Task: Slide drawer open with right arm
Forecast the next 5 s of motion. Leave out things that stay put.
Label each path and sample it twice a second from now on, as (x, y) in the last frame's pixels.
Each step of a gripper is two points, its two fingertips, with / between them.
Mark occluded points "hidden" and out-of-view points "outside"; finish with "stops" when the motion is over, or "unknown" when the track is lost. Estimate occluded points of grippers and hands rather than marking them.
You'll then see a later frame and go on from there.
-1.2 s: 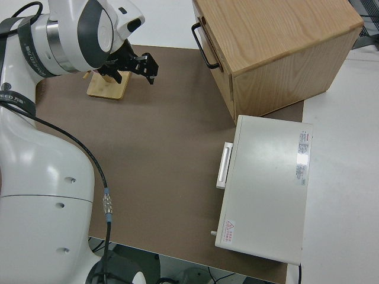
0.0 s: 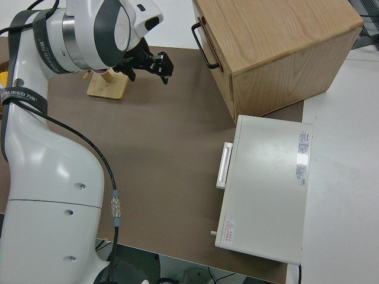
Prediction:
wooden drawer with black handle: (253, 32) (253, 32) (253, 32) (253, 32) (253, 32) (253, 32) (253, 32) (253, 32) (253, 32) (252, 33) (230, 41)
black robot gripper: (165, 83)/(133, 80) (165, 82)/(134, 81) (154, 75)/(129, 80) (138, 65)/(121, 77) (136, 54)/(128, 72) (149, 43)/(149, 65) (176, 37)/(178, 60) (187, 39)/(189, 56) (196, 41)/(198, 52) (203, 44)/(205, 49) (180, 52)/(182, 58)

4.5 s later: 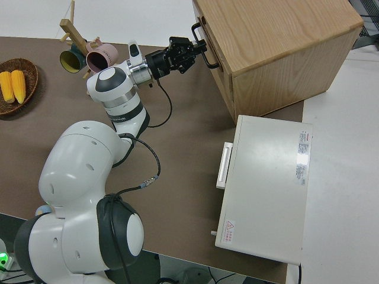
wooden drawer with black handle: (253, 32) (232, 41) (210, 50) (190, 58) (176, 63) stops
small green packet: hidden hidden (179, 77) (168, 81) (154, 87) stops
black robot gripper: (205, 43)/(206, 49) (182, 52)/(183, 57) (158, 60)/(160, 66) (137, 69)/(139, 74) (122, 75)/(124, 82) (118, 77)/(120, 86) (113, 78)/(116, 91) (110, 81)/(108, 93) (108, 87)/(95, 93) (130, 85)/(108, 87) (156, 82)/(126, 79)

